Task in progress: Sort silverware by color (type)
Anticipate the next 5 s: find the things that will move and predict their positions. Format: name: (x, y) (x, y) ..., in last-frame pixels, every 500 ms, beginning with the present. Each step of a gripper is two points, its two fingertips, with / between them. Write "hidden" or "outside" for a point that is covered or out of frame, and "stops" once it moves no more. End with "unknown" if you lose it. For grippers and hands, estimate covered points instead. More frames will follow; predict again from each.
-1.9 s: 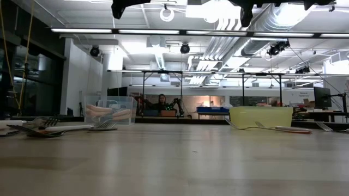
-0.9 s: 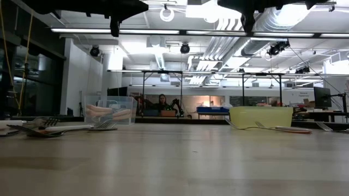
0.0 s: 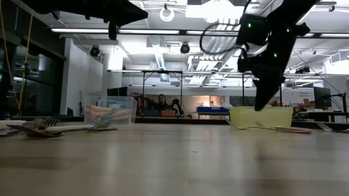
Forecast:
orange-handled fork: (272, 128) (272, 128) (270, 128) (224, 80) (197, 35) (192, 16) (191, 13) stops
robot's left gripper: (148, 16)/(148, 16) (148, 18)/(148, 18) (148, 18)/(148, 18) (147, 22)/(148, 16) (162, 17)/(164, 2) (180, 9)/outside outside outside outside outside (187, 1)/(187, 0)
robot's right gripper: (256, 110)/(258, 109) (267, 133)/(269, 133) (266, 131)/(266, 131) (221, 86)/(221, 86) (193, 31)/(193, 31) (188, 11)/(188, 11) (188, 7)/(188, 7) (187, 5)/(187, 5) stops

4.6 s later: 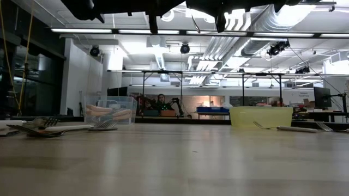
orange-handled fork: (191, 11) (190, 13) (164, 4) (142, 2) (142, 2) (142, 2) (75, 20) (7, 41) hidden hidden hidden
robot's left gripper: outside (186, 2)/(186, 2) outside outside outside outside (101, 9)/(101, 9) outside outside outside outside
robot's right gripper: (187, 6)/(187, 6) (191, 3)/(191, 8) outside/(210, 9) outside/(207, 10) (207, 8)/(207, 8) (207, 8)/(207, 8) (209, 14)/(209, 14) (210, 17)/(210, 17) (210, 19)/(210, 19) stops

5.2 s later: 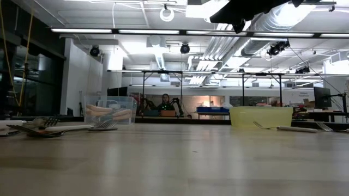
robot's left gripper: outside outside (71, 48)/(80, 40) outside outside (170, 2)/outside (164, 3)/outside (164, 1)/(164, 0) (164, 5)/(164, 5) (164, 8)/(164, 8) (164, 9)/(164, 9)
robot's right gripper: (211, 21)/(211, 21) (211, 21)/(211, 21) (211, 21)/(211, 21) (208, 4)/(208, 4) outside (207, 0)/(207, 0) (207, 4)/(207, 4) (207, 4)/(207, 4) (211, 23)/(212, 25) (265, 97)/(274, 99) (270, 123)/(279, 123)

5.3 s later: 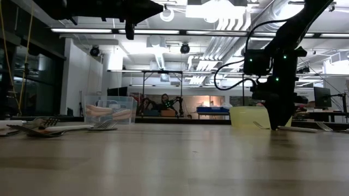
gray-handled fork: (287, 128) (306, 125) (281, 127) (278, 127) (278, 127) (281, 126) (258, 102) (213, 68) (210, 59) (207, 51) (229, 68)
robot's left gripper: (164, 10)/(164, 10) (159, 6)/(159, 6) (150, 13)/(150, 13) (150, 16)/(150, 16) (149, 18)/(149, 18) (149, 18)/(149, 18) (148, 24)/(148, 24) (153, 13)/(153, 13) (156, 4)/(156, 4) (156, 5)/(156, 5) (156, 7)/(156, 7)
robot's right gripper: (276, 131)/(282, 130) (292, 124)/(292, 124) (255, 96)/(255, 96) (262, 96)/(263, 98) (268, 121)/(261, 121) (264, 130)/(264, 130) (243, 105)/(243, 105) (186, 24)/(186, 24) outside (183, 3)/(183, 3) (220, 67)/(220, 67)

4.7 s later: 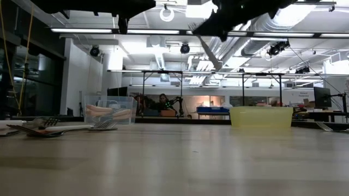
gray-handled fork: (206, 47) (244, 82) hidden hidden hidden hidden hidden hidden hidden hidden hidden
robot's left gripper: (156, 5)/(156, 5) (156, 7)/(156, 7) (156, 11)/(156, 11) (155, 12)/(155, 12) (155, 14)/(155, 14) (155, 14)/(155, 14) (155, 14)/(155, 14) (156, 8)/(156, 8) (156, 8)/(156, 8) (154, 21)/(154, 20) (156, 15)/(157, 5)
robot's right gripper: (194, 33)/(194, 33) (233, 83)/(233, 83) (242, 94)/(242, 94) (249, 114)/(249, 114) (250, 116)/(250, 116) (248, 100)/(252, 100) (209, 44)/(210, 55) outside/(195, 14) outside/(195, 14) stops

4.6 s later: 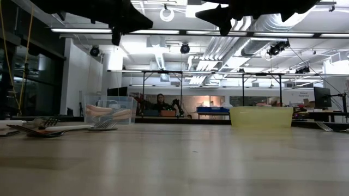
gray-handled fork: (23, 124) (23, 124) (23, 124) (23, 124) (23, 124) (23, 124) (23, 124) (23, 124) (25, 124) (36, 113) (49, 96)
robot's left gripper: (153, 26)/(153, 24) (156, 13)/(157, 1) (156, 13)/(157, 1) (126, 44)/(130, 35) (33, 89)/(44, 88) (29, 109)/(40, 109) (33, 117)/(43, 119) (29, 124)/(38, 127) (34, 127)/(38, 128) (38, 127)/(38, 127) (119, 58)/(119, 58)
robot's right gripper: outside/(195, 15) (197, 2)/(195, 13) (197, 4)/(197, 5) (198, 11)/(198, 11) (200, 17)/(200, 17) stops

